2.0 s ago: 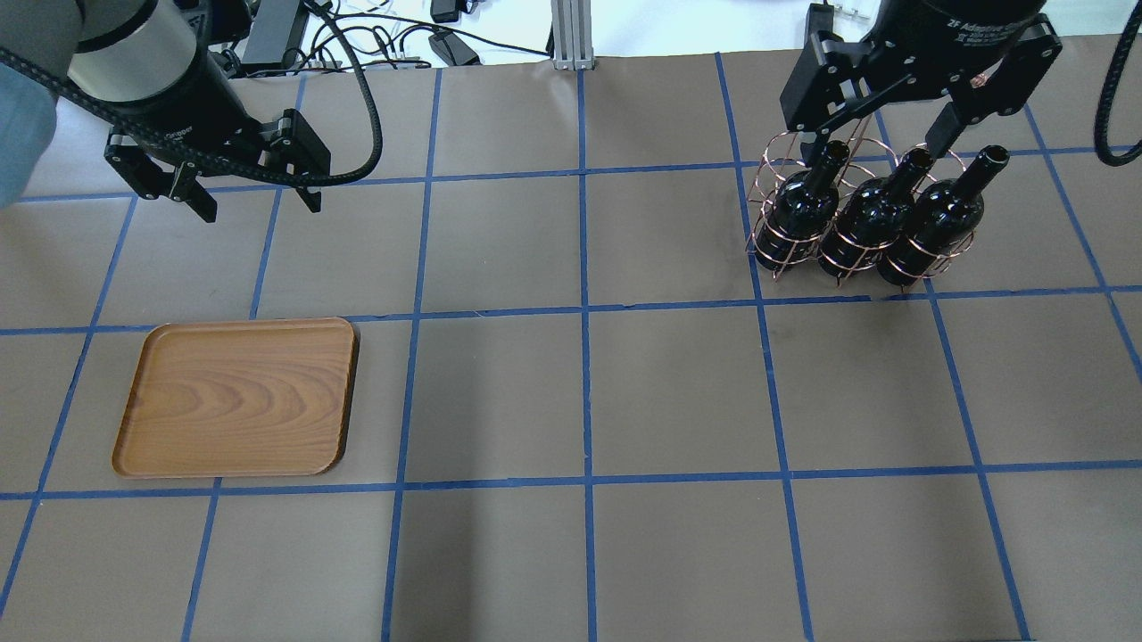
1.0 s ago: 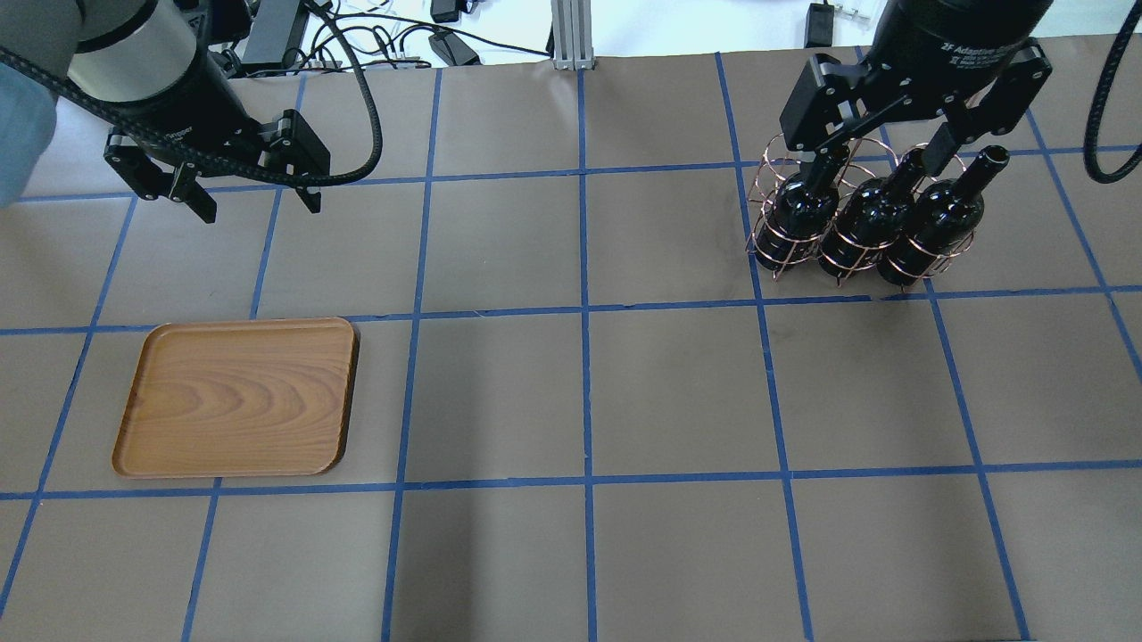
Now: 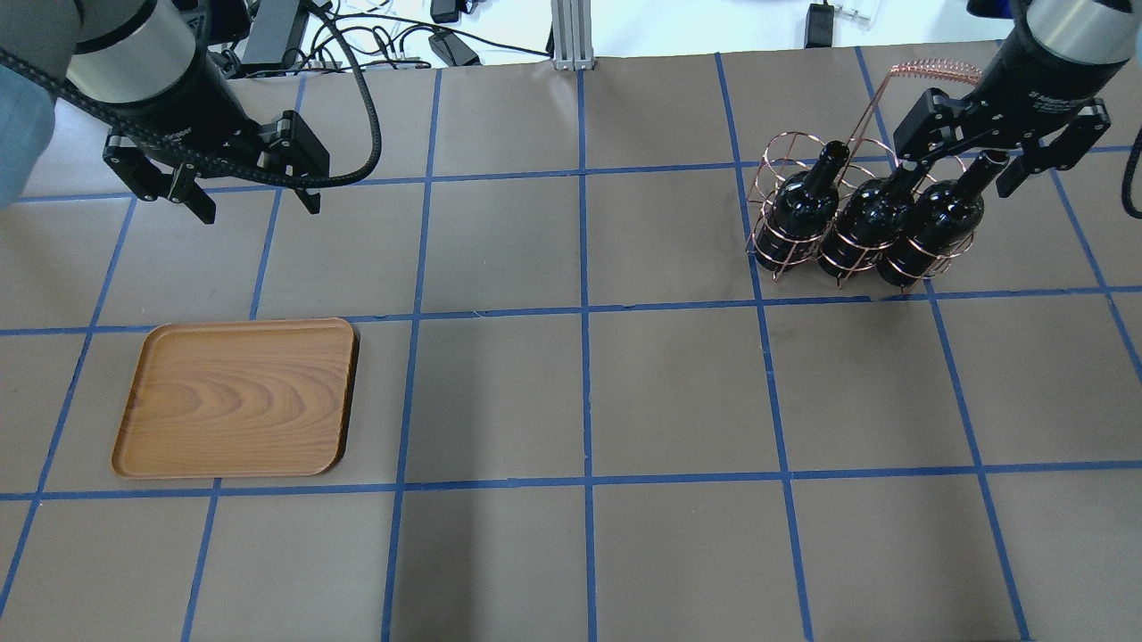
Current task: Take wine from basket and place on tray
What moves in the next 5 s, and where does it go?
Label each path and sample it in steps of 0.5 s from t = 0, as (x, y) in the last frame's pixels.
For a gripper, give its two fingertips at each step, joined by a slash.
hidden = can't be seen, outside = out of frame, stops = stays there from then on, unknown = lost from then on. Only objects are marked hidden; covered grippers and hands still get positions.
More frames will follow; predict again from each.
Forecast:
dark wine bottle: (874, 214) (874, 214) (874, 214) (874, 214) (887, 194) (914, 159) (768, 237) (547, 339) (532, 384) (537, 391) (539, 392)
robot's left gripper: (216, 213)/(312, 203) (215, 213)/(311, 204) (215, 213)/(311, 204) (215, 213)/(311, 204) (215, 213)/(311, 204) (215, 212)/(311, 204) (208, 208)/(305, 199) (195, 206)/(292, 197) stops
robot's right gripper: (909, 179)/(1000, 186) (882, 172)/(960, 178) (880, 182)/(931, 185) (886, 179)/(919, 181) (899, 156)/(929, 157) (943, 95)/(981, 96) (803, 170)/(844, 174) (527, 300)/(560, 304) (509, 355)/(539, 357) (513, 362)/(543, 364) (497, 347)/(562, 352)

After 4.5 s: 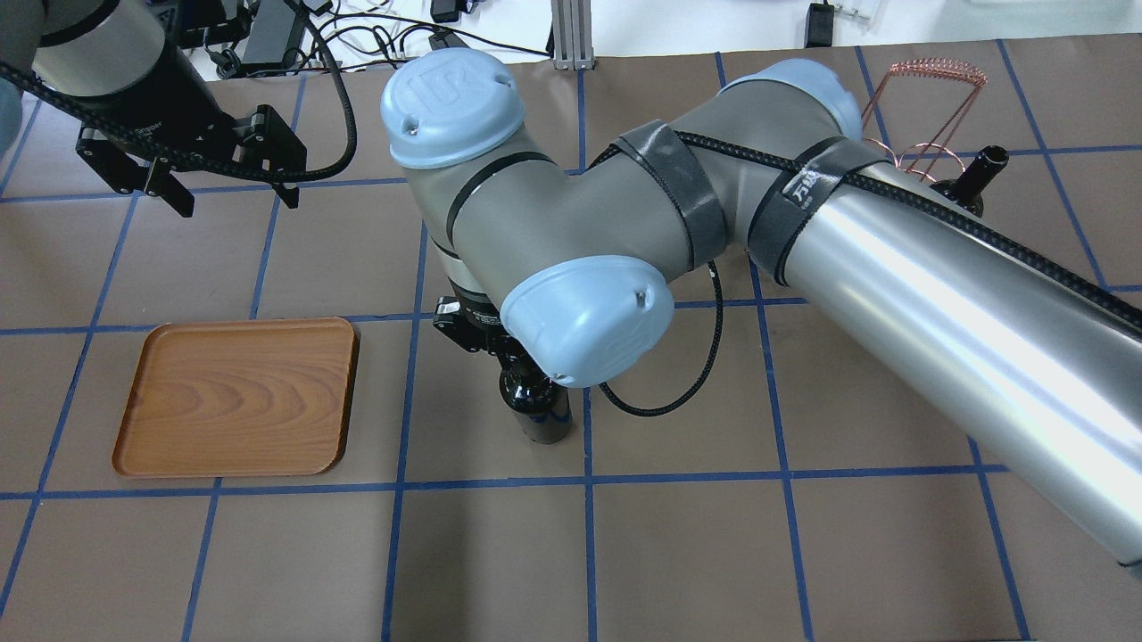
robot's left gripper: (193, 207)/(290, 198) (197, 208)/(293, 200) (192, 209)/(289, 202) (181, 207)/(281, 203) (261, 217)/(356, 209) (391, 265)/(485, 268) (471, 323)/(560, 333) (490, 359)/(566, 370) (510, 373)/(562, 380) (515, 377)/(559, 383) (520, 372)/(549, 376)
robot's right gripper: (513, 362)/(543, 364) (497, 347)/(562, 353) (553, 254)/(646, 258) (760, 207)/(875, 195) (790, 191)/(898, 177) (789, 184)/(893, 169) (807, 174)/(913, 160) (810, 179)/(916, 166) (802, 188)/(909, 178) stops

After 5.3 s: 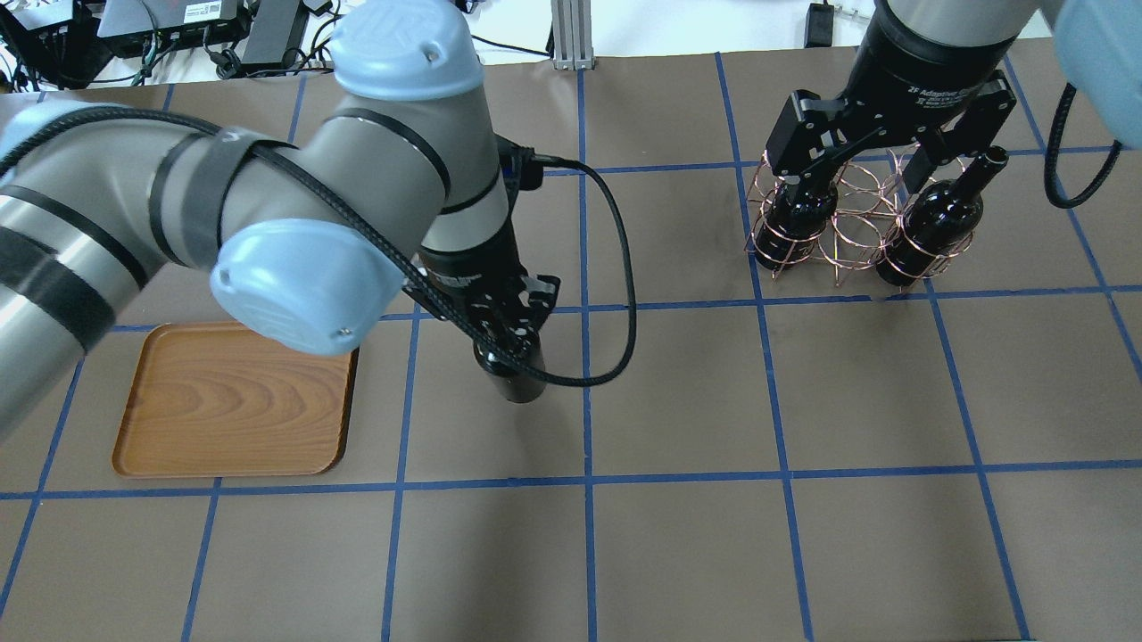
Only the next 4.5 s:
dark wine bottle: (510, 351) (353, 310) (201, 273) (180, 323) (189, 341) (190, 347) stops
robot's left gripper: (485, 338)/(515, 341) (310, 232)/(340, 233) (141, 240)/(171, 241) (115, 293)/(143, 294) (126, 309)/(152, 309) (122, 310)/(150, 312) (68, 279)/(142, 283) (55, 224)/(148, 229) (166, 201)/(265, 205) (219, 212)/(316, 212)

